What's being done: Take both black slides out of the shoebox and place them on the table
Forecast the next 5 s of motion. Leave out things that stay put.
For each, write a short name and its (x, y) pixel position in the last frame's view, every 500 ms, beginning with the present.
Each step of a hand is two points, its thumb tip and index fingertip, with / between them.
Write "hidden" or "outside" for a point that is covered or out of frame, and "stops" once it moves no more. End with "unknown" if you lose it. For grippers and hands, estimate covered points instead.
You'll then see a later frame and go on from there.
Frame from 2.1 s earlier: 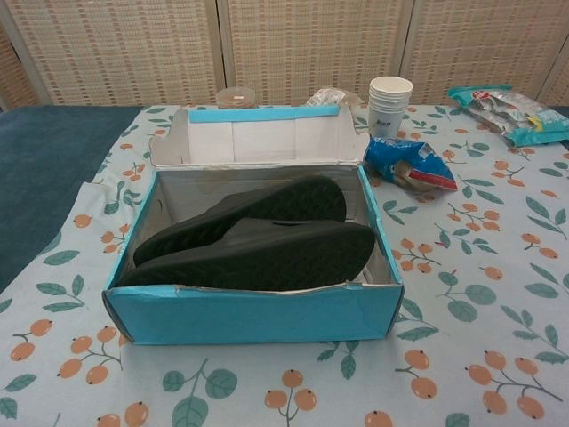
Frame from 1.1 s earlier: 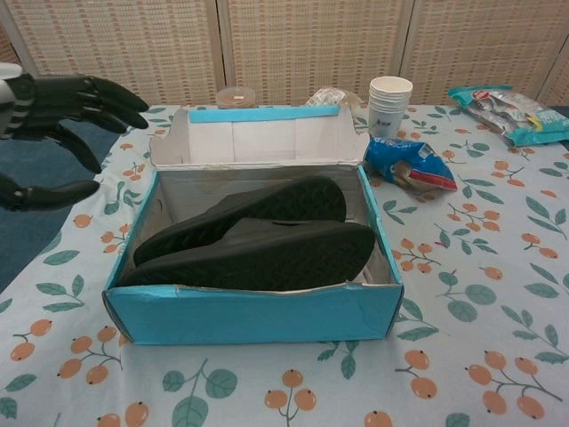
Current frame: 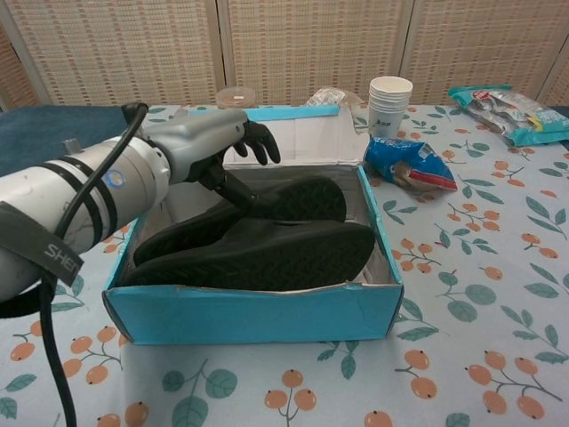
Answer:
black slide sandal: (242, 221) (242, 222) (243, 223) (243, 223) (239, 224) (237, 228) (224, 228) (238, 228) (243, 195) (210, 143) (133, 41)
black slide sandal: (255, 260) (256, 260) (257, 262) (258, 263) (255, 264) (254, 269) (234, 277) (243, 287) (255, 277) (242, 286) (242, 286)
turquoise shoebox: (253, 231) (254, 232) (255, 232) (255, 233) (252, 235) (250, 238) (230, 246) (237, 250) (246, 242) (234, 250) (234, 250)
five-fingered robot hand: (279, 199)/(277, 160) (267, 209)/(260, 183) (262, 213)/(253, 192) (264, 215)/(251, 195) (256, 219)/(239, 198) (252, 232)/(241, 204) (229, 238)/(237, 204) (240, 242)/(262, 197) (245, 193)/(261, 151) (209, 134)/(222, 99) (126, 27)/(135, 0)

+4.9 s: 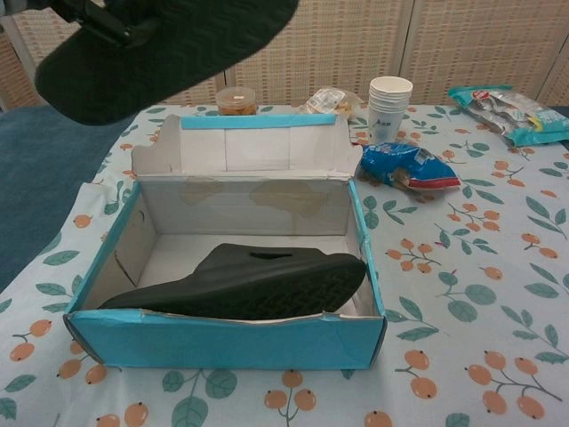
black slide sandal: (164, 43) (9, 36) (11, 149) (22, 173) (29, 202) (32, 213) stops
black slide sandal: (242, 286) (242, 286) (242, 286) (242, 286) (242, 286) (242, 286) (242, 286) (242, 286) (241, 289) (232, 288) (243, 256)
turquoise shoebox: (234, 250) (234, 250) (234, 250) (234, 250) (234, 250) (234, 250) (234, 250) (234, 250) (234, 251) (231, 256) (241, 259)
five-fingered robot hand: (157, 25)/(169, 0) (0, 36)/(0, 0) (0, 162)/(26, 117) (27, 194)/(62, 136) (8, 192)/(40, 118) (46, 188)/(104, 96) (154, 239)/(221, 139) (235, 286)/(286, 189) (246, 311)/(290, 231) (239, 311)/(273, 251) (252, 274)/(284, 210)

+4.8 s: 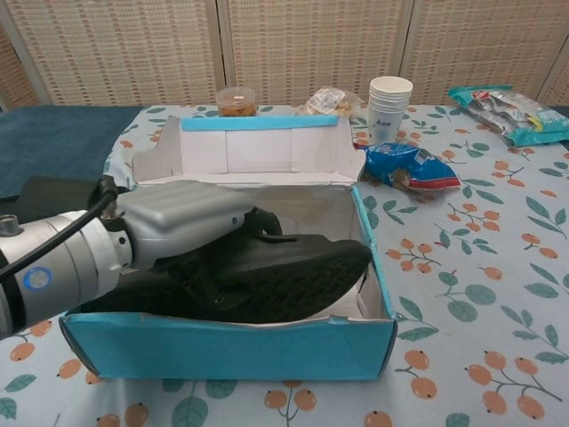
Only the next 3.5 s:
black slide sandal: (231, 280) (261, 220) (116, 147) (0, 105) (0, 179) (0, 237) (0, 274) (0, 299)
turquoise shoebox: (236, 257) (249, 261) stops
five-fingered robot hand: (246, 297)/(279, 240) (260, 238)/(292, 165) outside outside outside outside (0, 302)/(66, 246) outside

